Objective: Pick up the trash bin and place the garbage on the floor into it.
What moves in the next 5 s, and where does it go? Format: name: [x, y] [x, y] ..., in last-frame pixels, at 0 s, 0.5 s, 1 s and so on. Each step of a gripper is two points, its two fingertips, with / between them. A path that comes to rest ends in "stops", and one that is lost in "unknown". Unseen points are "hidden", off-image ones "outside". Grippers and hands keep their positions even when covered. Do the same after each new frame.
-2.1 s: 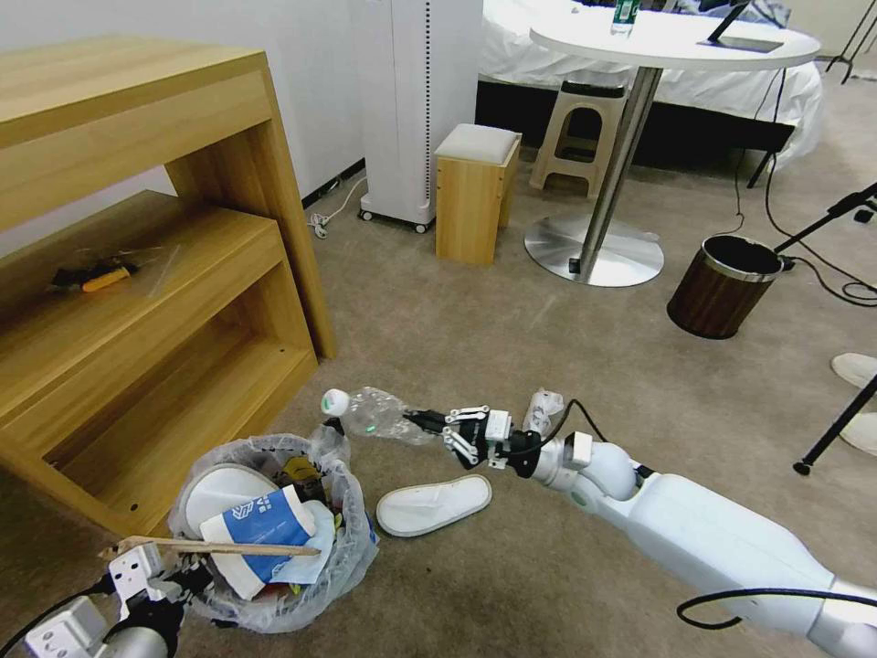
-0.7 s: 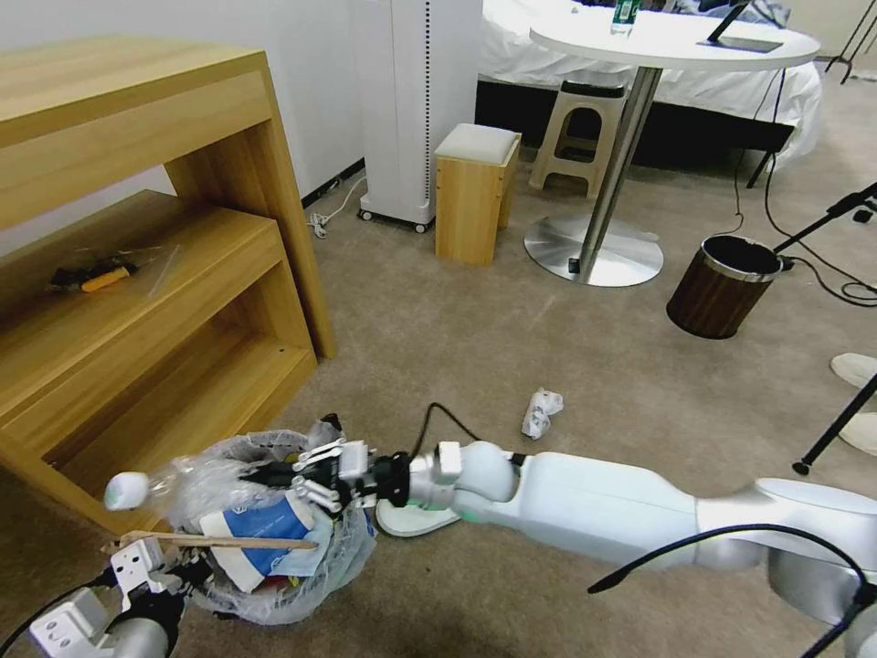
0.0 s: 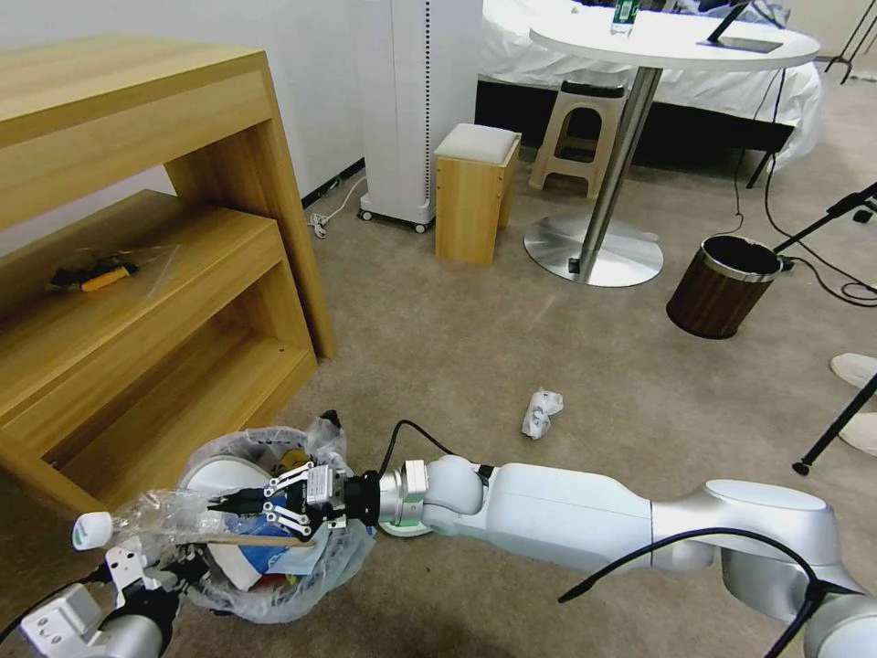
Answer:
clear plastic bottle: [160, 521] [193, 516] [212, 519] [212, 536] [212, 553] [219, 563] [245, 542] [256, 535] [263, 548] [270, 557] [278, 561]
trash bin with clear liner: [271, 524] [265, 518] [262, 516] [264, 516] [266, 517] [268, 520] [271, 536] [271, 542] [269, 536] [272, 532] [279, 533]
robot's left gripper: [206, 534]/[206, 534] [200, 531]/[200, 531] [194, 528]/[194, 528] [198, 526]/[198, 526] [205, 527]/[205, 527] [205, 531]/[205, 530] [207, 548]/[207, 547] [207, 557]/[208, 557] [204, 547]/[205, 547] [206, 542]/[207, 542] [216, 545]/[216, 545]
robot's right gripper: [215, 509]/[215, 509] [237, 505]/[237, 505] [264, 506]/[264, 507] [263, 519]/[263, 523] [255, 515]/[252, 546] [272, 479]/[264, 555] [295, 455]/[284, 537] [312, 446]/[301, 525] [307, 460]/[299, 542] stops

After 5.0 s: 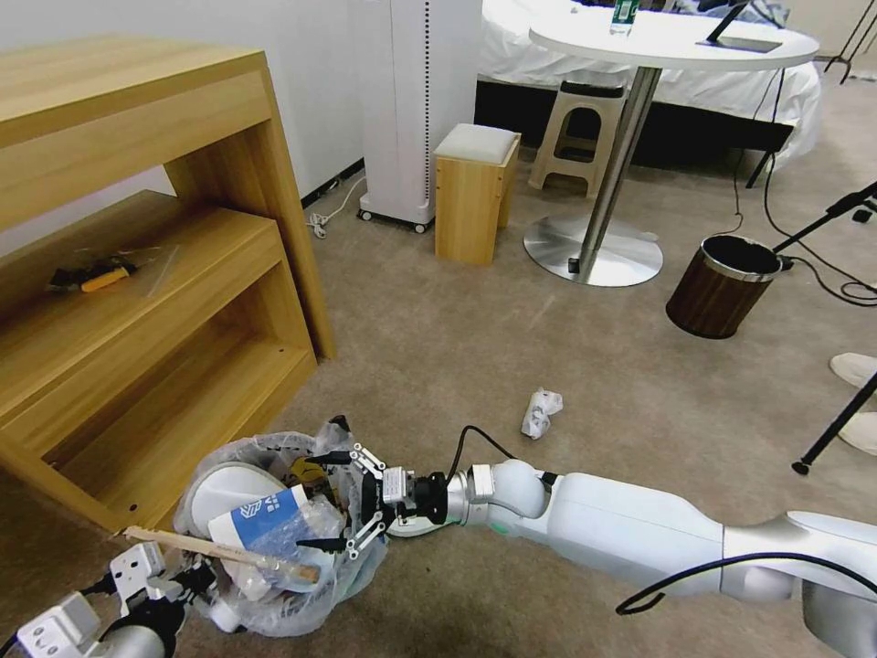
clear plastic bottle: [278, 561] [290, 572] [290, 577] [286, 572] [280, 572] [267, 567] [268, 563] stops
trash bin with clear liner: [279, 533] [286, 540] [289, 546] [279, 541] [268, 543] [253, 537] [253, 534] [255, 531] stops
robot's left gripper: [216, 545]/[216, 545] [222, 552]/[222, 552] [225, 558]/[225, 558] [215, 554]/[215, 553] [204, 557]/[204, 557] [183, 552]/[183, 552] [184, 544]/[184, 544] stops
robot's right gripper: [310, 464]/[302, 545] [310, 457]/[303, 538] [308, 445]/[299, 525] [330, 384]/[308, 454] [369, 346]/[340, 406] [466, 328]/[428, 368] [525, 376]/[490, 410] [520, 423]/[490, 461] [498, 449]/[474, 492] [478, 470]/[459, 516] [459, 480]/[442, 524]

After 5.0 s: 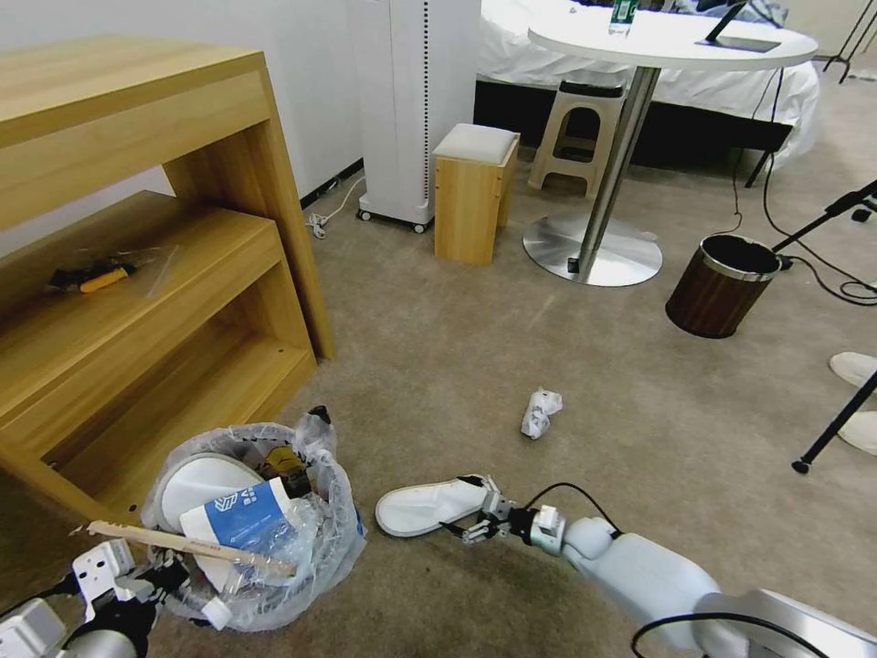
robot's right gripper: [459, 480]/[442, 524] [440, 475]/[422, 519] [448, 481]/[429, 524] [451, 488]/[432, 530] [445, 485]/[426, 527] [440, 483]/[421, 524] [435, 487]/[417, 528] [430, 486]/[413, 524] [423, 491]/[411, 519] [421, 499]/[418, 505] [425, 498]/[425, 498]

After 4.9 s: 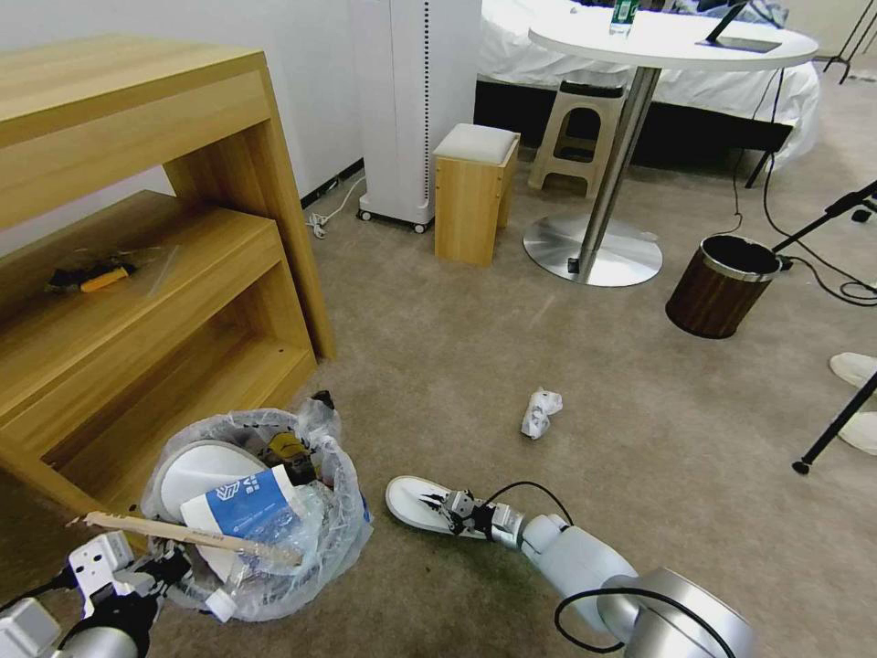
clear plastic bottle: [275, 550] [275, 559] [276, 566] [277, 572] [278, 572] [279, 567] [279, 560] [279, 552] [278, 545] stops
white slipper: [441, 509] [445, 488] [430, 457] [414, 425] [379, 391] [330, 355] [268, 364] [201, 383] [147, 402] [149, 417] [170, 433]
trash bin with clear liner: [258, 514] [259, 528] [259, 535] [259, 541] [260, 541] [263, 536] [263, 529] [263, 521] [263, 515] [265, 511] [266, 508]
robot's left gripper: [189, 527]/[189, 526] [191, 540]/[192, 540] [197, 555]/[197, 554] [194, 558]/[194, 558] [194, 552]/[194, 552] [198, 547]/[198, 547] [201, 543]/[201, 543] [200, 535]/[200, 535] [200, 527]/[200, 527] [205, 523]/[205, 523] [208, 518]/[208, 517]
robot's right gripper: [423, 499]/[423, 499] [428, 478]/[428, 478] [449, 436]/[449, 437] [408, 409]/[408, 409] [373, 372]/[373, 372] [321, 339]/[321, 339] [268, 324]/[267, 324] [191, 362]/[191, 362] [139, 386]/[138, 386] [144, 400]/[143, 401] [158, 420]/[158, 420]

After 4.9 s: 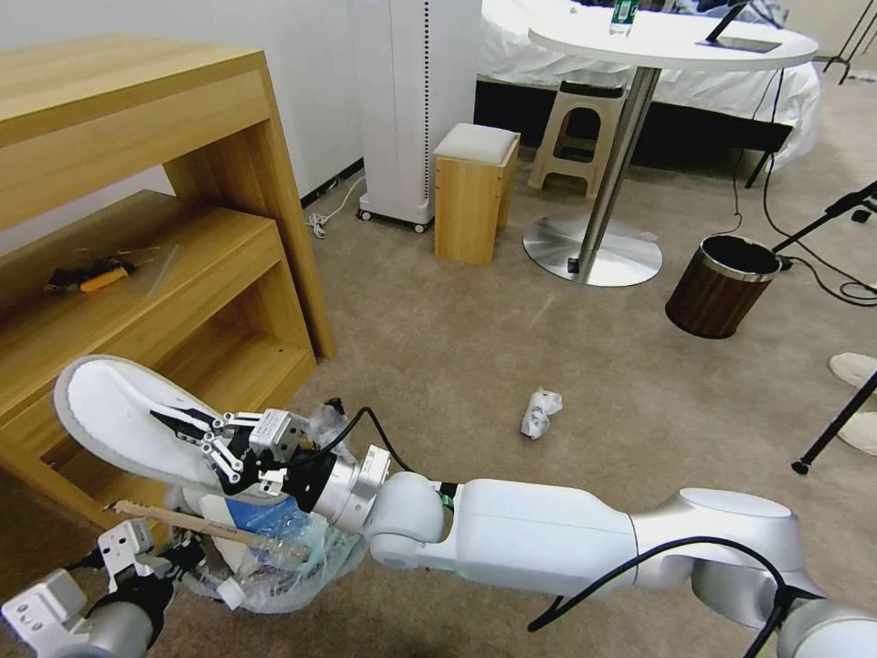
clear plastic bottle: [279, 540] [279, 539] [279, 541] [278, 542] [278, 543] [280, 558] [271, 558] [265, 554] stops
white slipper: [169, 430] [174, 441] [170, 453] [167, 464] [164, 470] [183, 477] [178, 496] [169, 496] [165, 492] stops
trash bin with clear liner: [266, 509] [265, 504] [264, 503] [263, 502] [263, 503] [266, 521] [255, 525] [248, 521] [246, 518] stops
robot's left gripper: [208, 519]/[208, 519] [206, 515]/[206, 515] [205, 515]/[206, 514] [202, 514]/[203, 514] [203, 515]/[203, 515] [203, 541]/[203, 541] [191, 548]/[191, 548] [183, 545]/[183, 545] [177, 539]/[177, 539] [176, 530]/[176, 530] [176, 524]/[177, 524]
robot's right gripper: [159, 417]/[158, 417] [164, 431]/[164, 431] [182, 431]/[173, 442] [204, 410]/[161, 465] [219, 395]/[159, 474] [233, 385]/[175, 459] [242, 377]/[187, 447] [257, 370]/[203, 438] [351, 327]/[302, 375] [464, 305]/[414, 334] [591, 319]/[537, 331]

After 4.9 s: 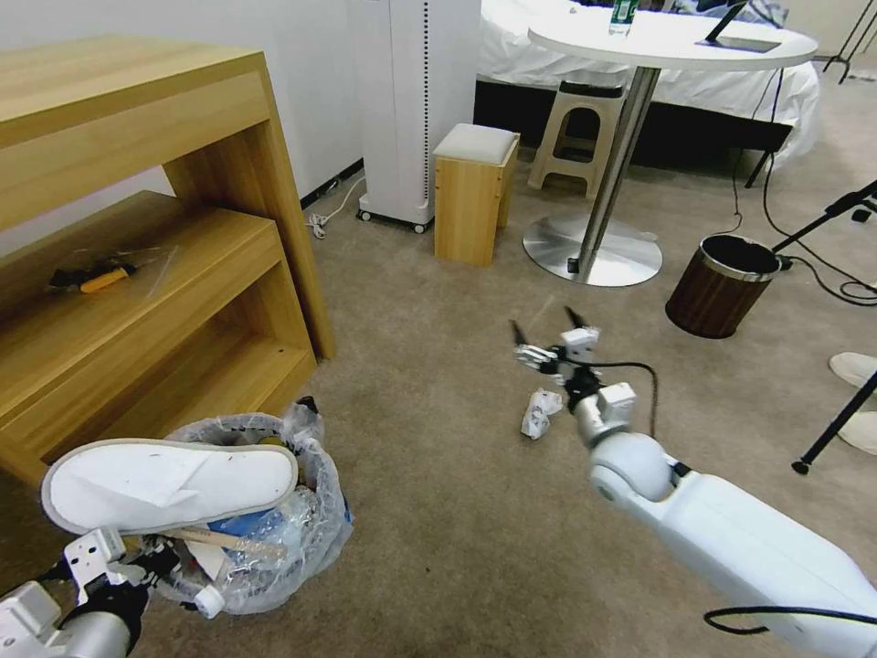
robot's right gripper: [573, 311]/[519, 325] [635, 339]/[580, 349] [651, 353]/[597, 360] [647, 353]/[592, 362] [638, 358]/[584, 367] [635, 361]/[581, 371] stops

